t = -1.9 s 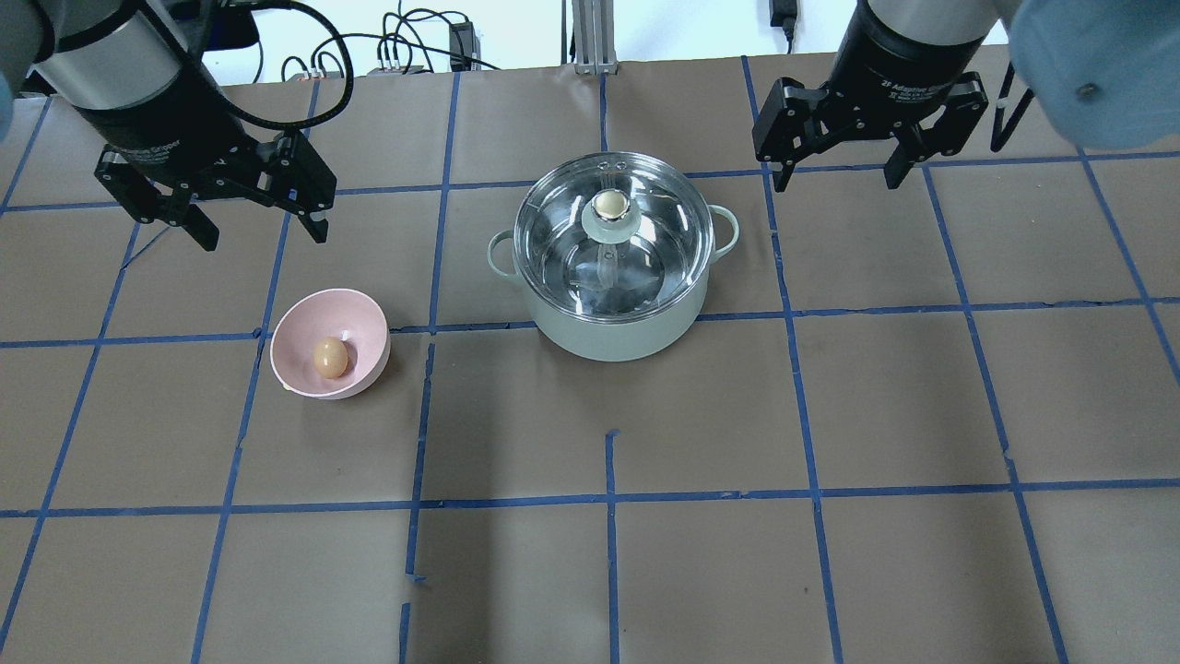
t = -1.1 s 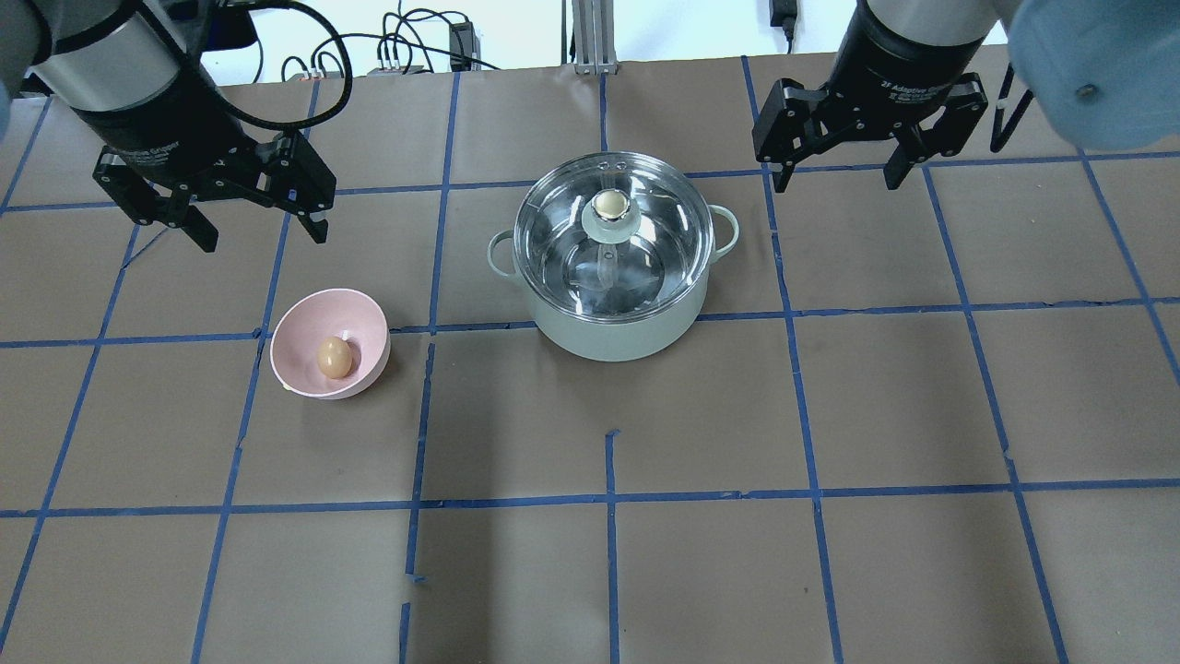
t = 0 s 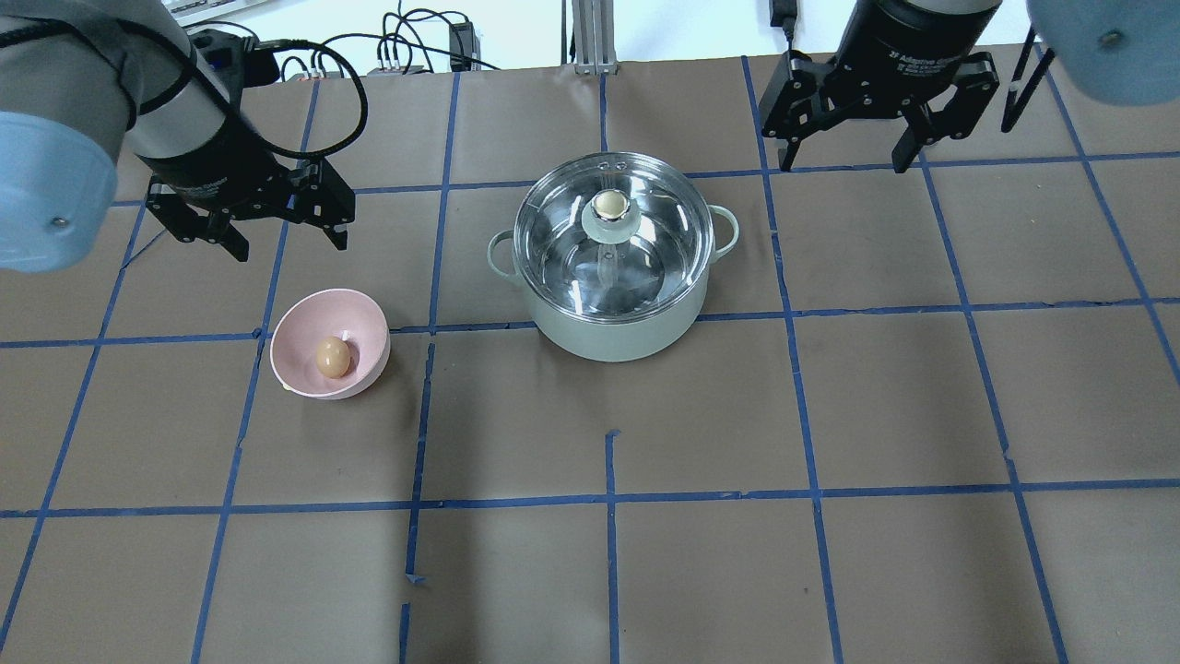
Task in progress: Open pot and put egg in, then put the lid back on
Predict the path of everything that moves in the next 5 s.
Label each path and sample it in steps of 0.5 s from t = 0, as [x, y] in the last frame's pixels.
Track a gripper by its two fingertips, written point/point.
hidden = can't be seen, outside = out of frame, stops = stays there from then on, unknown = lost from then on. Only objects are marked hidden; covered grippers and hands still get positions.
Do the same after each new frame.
glass pot lid: [612, 234] [612, 234] [612, 234] [612, 234] [612, 234] [611, 231] [618, 213] [696, 182] [800, 206] [856, 224] [857, 227]
robot's left gripper: [249, 253]/[340, 241] [275, 249]/[357, 238] [282, 262]/[357, 248] [292, 295]/[362, 279] [287, 322]/[356, 306] [281, 333]/[349, 317] [286, 333]/[354, 319] [294, 341]/[360, 331] [298, 346]/[364, 338] [300, 351]/[365, 342] [309, 354]/[373, 344]
robot's right gripper: [786, 166]/[890, 167] [680, 119]/[773, 127] [583, 173]/[662, 169] [579, 208]/[654, 206] [579, 212]/[648, 213] [594, 211]/[634, 211] [594, 188]/[635, 189] [670, 145]/[720, 147] [812, 176]/[868, 177] [832, 188]/[888, 185] [833, 190]/[889, 187]

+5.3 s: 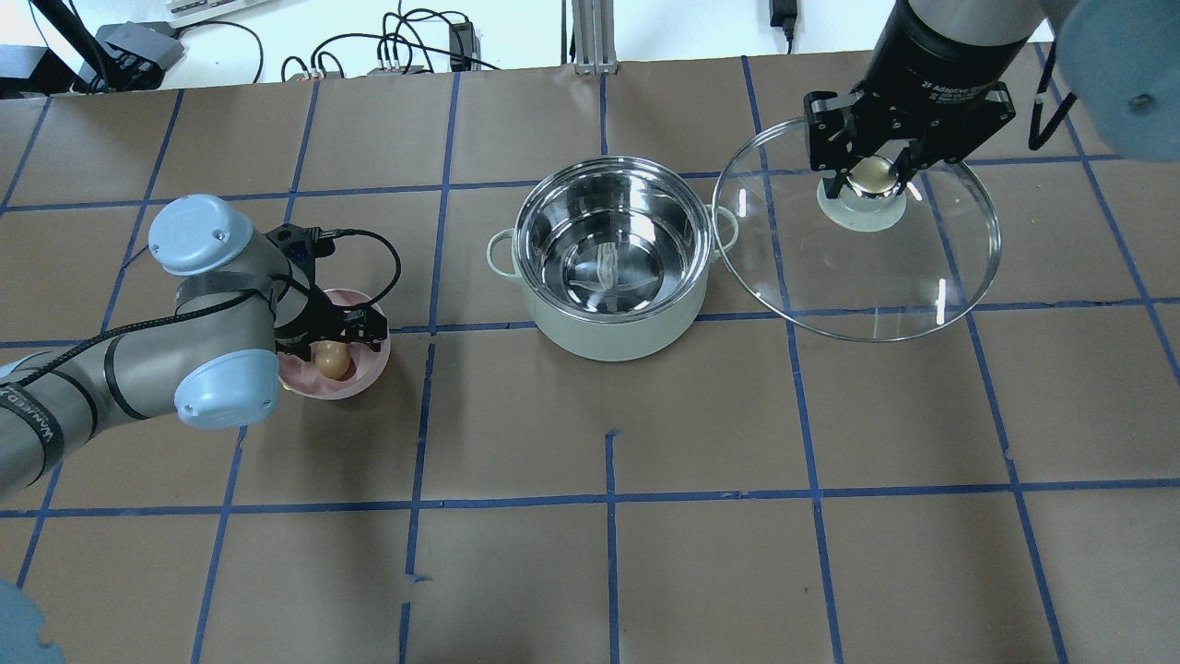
brown egg: [332, 356] [335, 356] [358, 358] [348, 360] [347, 361] [339, 345] [344, 305] [404, 264] [465, 223] [509, 230] [553, 238]
robot's left gripper: [312, 353]/[376, 344] [318, 358]/[378, 348] [325, 357]/[374, 349] [333, 355]/[368, 350] [335, 356]/[366, 351] [325, 338]/[357, 333] [316, 301]/[349, 296] [354, 250]/[389, 243] [446, 224]/[482, 217] [523, 224]/[559, 220] [546, 231]/[581, 229]

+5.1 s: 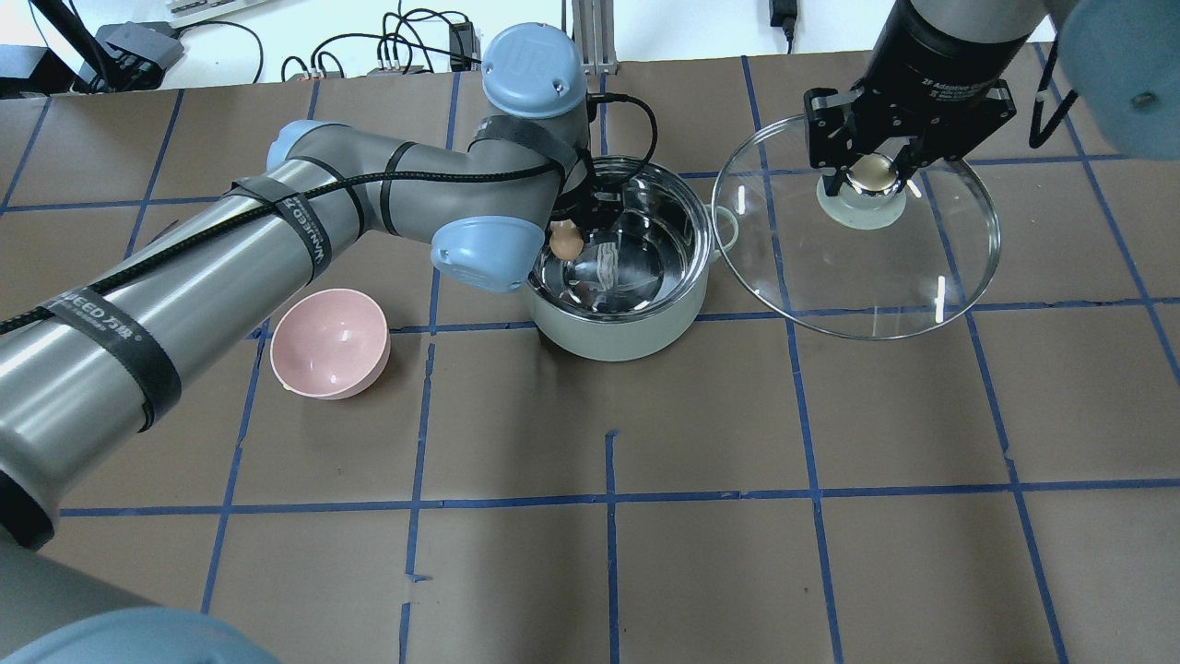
glass pot lid: [857, 225] [857, 225] [857, 226] [847, 221] [743, 203] [649, 211] [610, 219] [601, 223] [605, 229] stops
brown egg: [566, 240] [568, 259] [560, 263] stops
robot's left gripper: [548, 234]/[582, 232] [547, 241]/[582, 239] [507, 209]/[570, 203] [365, 188]/[445, 178] [275, 216]/[375, 202] [232, 211]/[334, 194] [229, 218]/[330, 209] [225, 206]/[327, 200] [233, 204]/[334, 197] [239, 210]/[339, 203] [243, 212]/[342, 205]
robot's right gripper: [832, 188]/[888, 185] [832, 188]/[889, 186] [832, 189]/[889, 186] [825, 184]/[881, 182] [725, 172]/[775, 168] [611, 184]/[655, 184] [584, 195]/[626, 194] [583, 200]/[624, 199] [588, 209]/[628, 208] stops

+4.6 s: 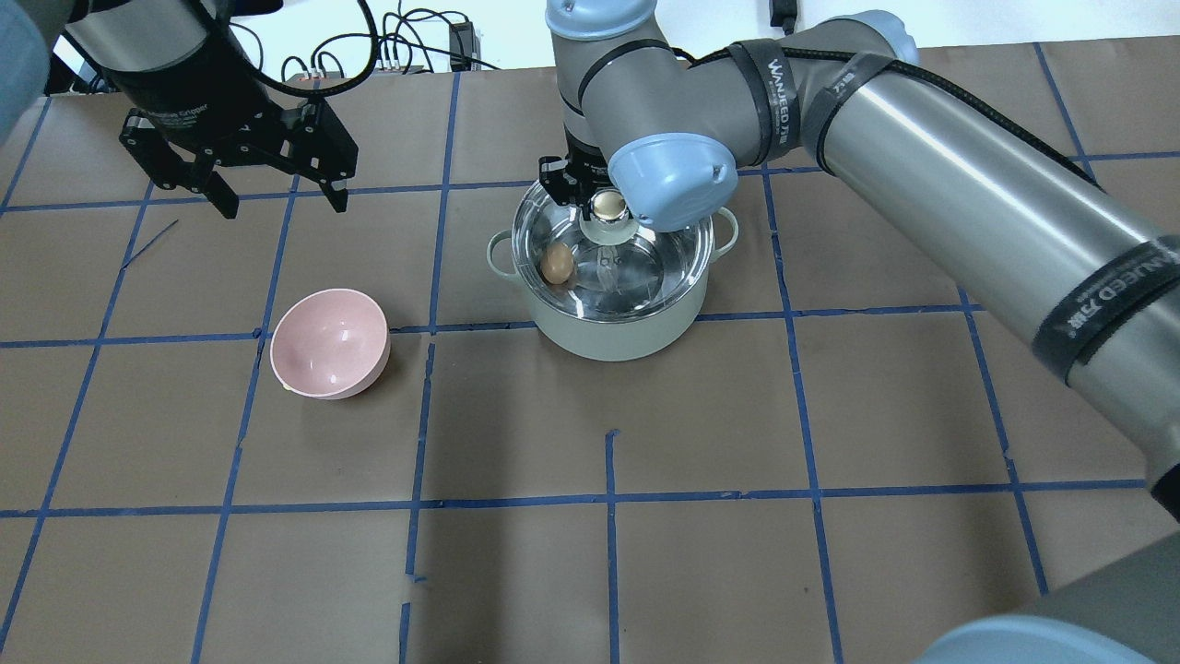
robot's right gripper: [594, 214]/[633, 212] [593, 213]/[633, 211] [593, 214]/[632, 212] [593, 215]/[632, 213] [594, 213]/[634, 211] [593, 208]/[633, 205] [594, 208]/[634, 205] [595, 210]/[634, 207] [594, 213]/[633, 210] [588, 219]/[645, 214] [600, 181]/[681, 177]

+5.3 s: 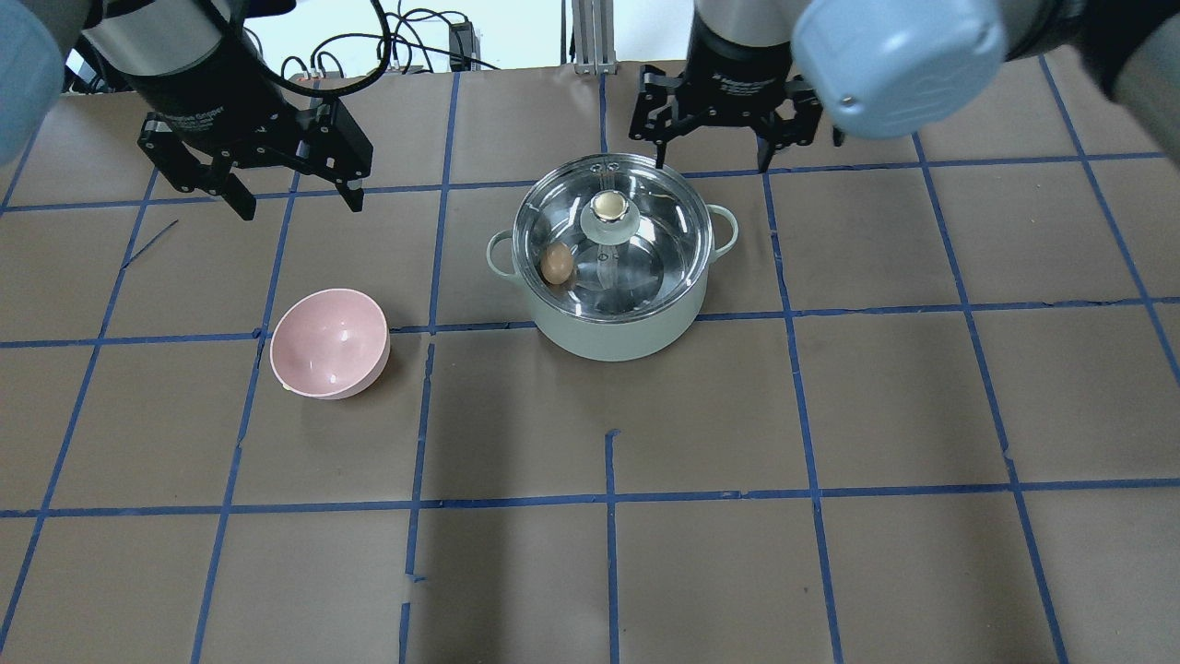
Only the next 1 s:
robot's right gripper: [666, 165]/[759, 169] [751, 193]/[854, 200] [759, 195]/[863, 200]

